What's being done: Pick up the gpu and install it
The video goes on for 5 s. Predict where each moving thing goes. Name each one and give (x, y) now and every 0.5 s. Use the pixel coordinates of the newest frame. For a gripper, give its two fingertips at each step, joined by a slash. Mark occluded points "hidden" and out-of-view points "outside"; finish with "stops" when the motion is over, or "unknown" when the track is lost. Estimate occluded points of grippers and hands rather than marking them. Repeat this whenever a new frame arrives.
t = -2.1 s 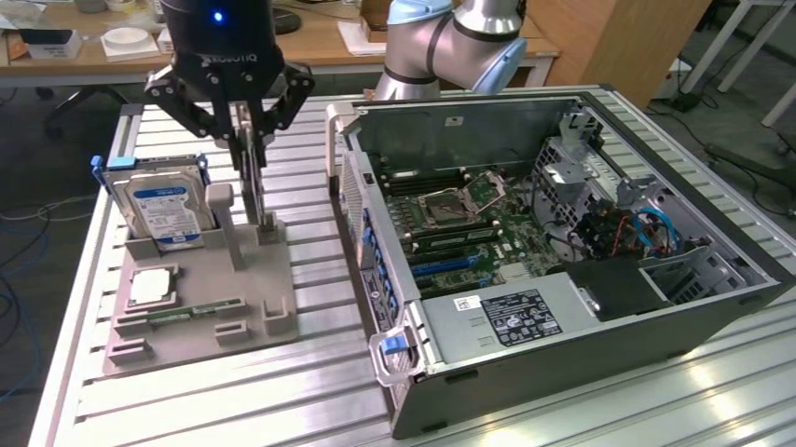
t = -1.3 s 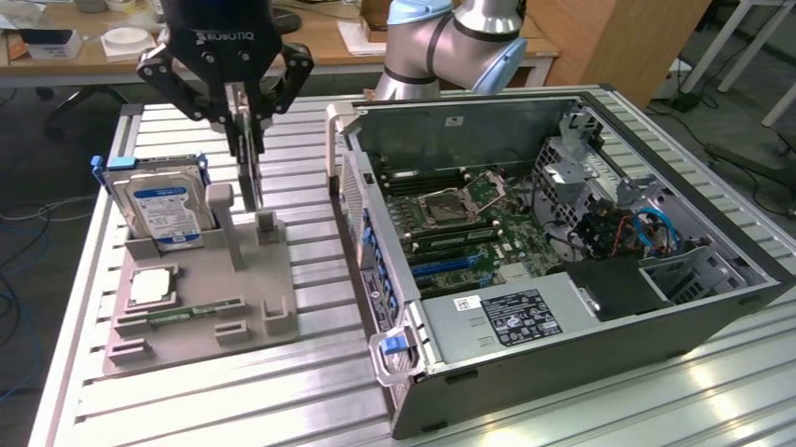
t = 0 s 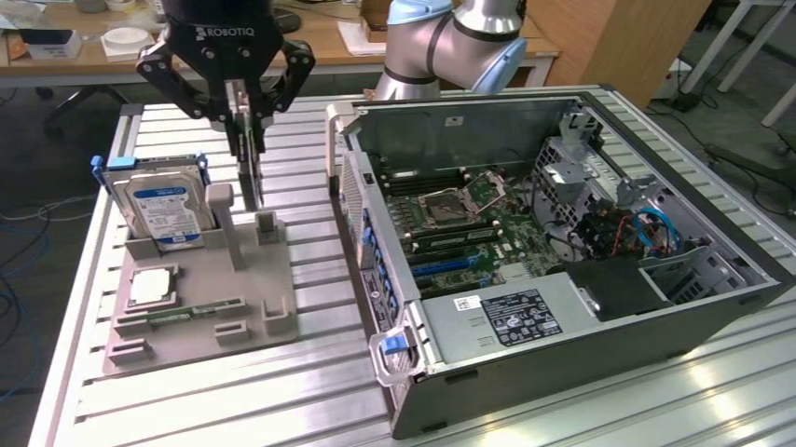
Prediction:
black graphics card: (245, 144) (258, 143) (271, 142) (279, 141) (287, 141) (296, 140) (303, 140) (311, 140) (318, 139) (325, 139) (333, 138)
gripper: (258, 152)/(239, 154) (268, 151)/(250, 153) (281, 150)/(263, 152) (291, 149)/(274, 151) (298, 149)/(281, 151) (304, 150)/(286, 152) (309, 149)/(292, 151) (316, 149)/(299, 150) (323, 148)/(306, 150) (332, 147)/(315, 149) (338, 146)/(322, 148)

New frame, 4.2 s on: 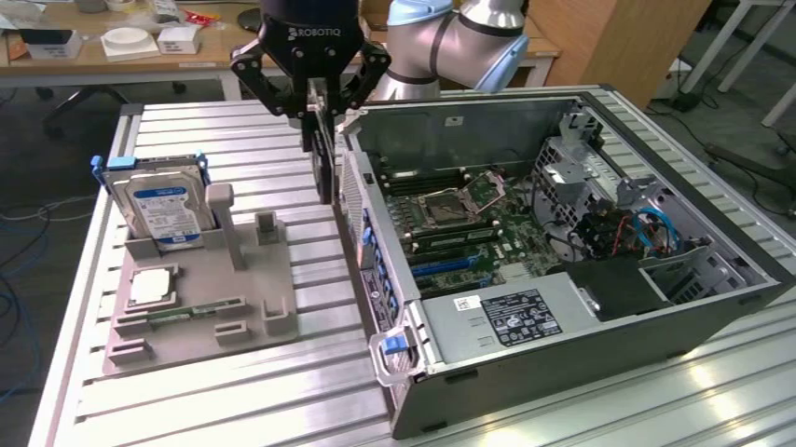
black graphics card: (321, 139) (329, 138) (336, 138) (344, 137) (352, 137) (360, 136) (368, 135) (376, 135) (385, 134) (393, 134) (402, 133)
gripper: (326, 148)/(309, 149) (335, 147)/(318, 149) (341, 146)/(324, 148) (349, 146)/(332, 147) (356, 145)/(340, 147) (365, 144)/(349, 146) (372, 143)/(356, 145) (380, 143)/(364, 144) (388, 142)/(372, 144) (396, 141)/(380, 143) (403, 141)/(388, 142)

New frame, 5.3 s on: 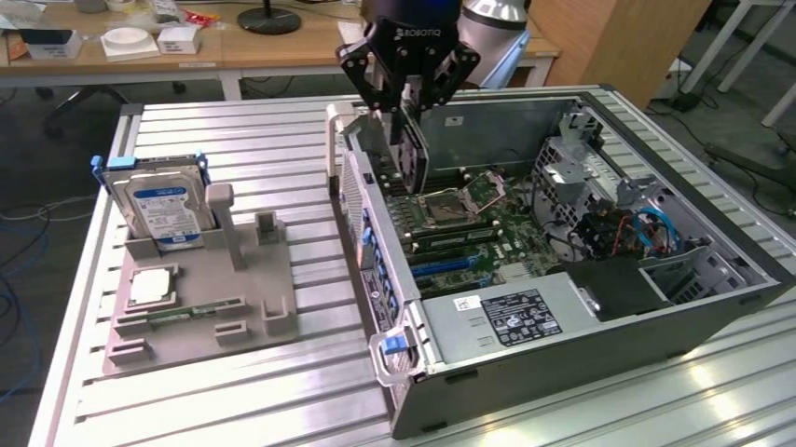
black graphics card: (407, 133) (415, 132) (422, 132) (430, 132) (439, 131) (447, 131) (454, 130) (461, 130) (468, 130) (474, 130) (482, 129)
gripper: (407, 140)/(392, 142) (415, 140)/(400, 141) (422, 139)/(407, 140) (430, 138)/(415, 140) (437, 137)/(422, 139) (444, 137)/(430, 138) (451, 136)/(437, 138) (457, 136)/(443, 137) (464, 135)/(450, 136) (471, 134)/(457, 136) (477, 134)/(464, 135)

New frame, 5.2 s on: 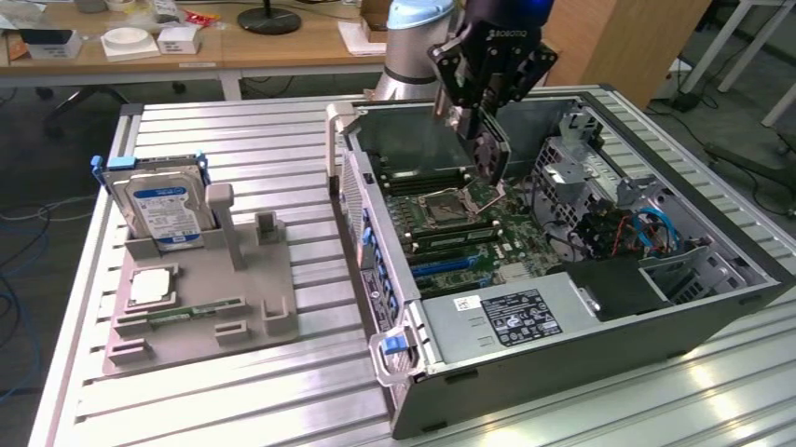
black graphics card: (485, 129) (493, 128) (502, 127) (509, 127) (515, 127) stops
gripper: (480, 134)/(466, 135) (489, 133)/(475, 134) (497, 132)/(484, 133) (505, 131)/(492, 133) (512, 130)/(499, 132) stops

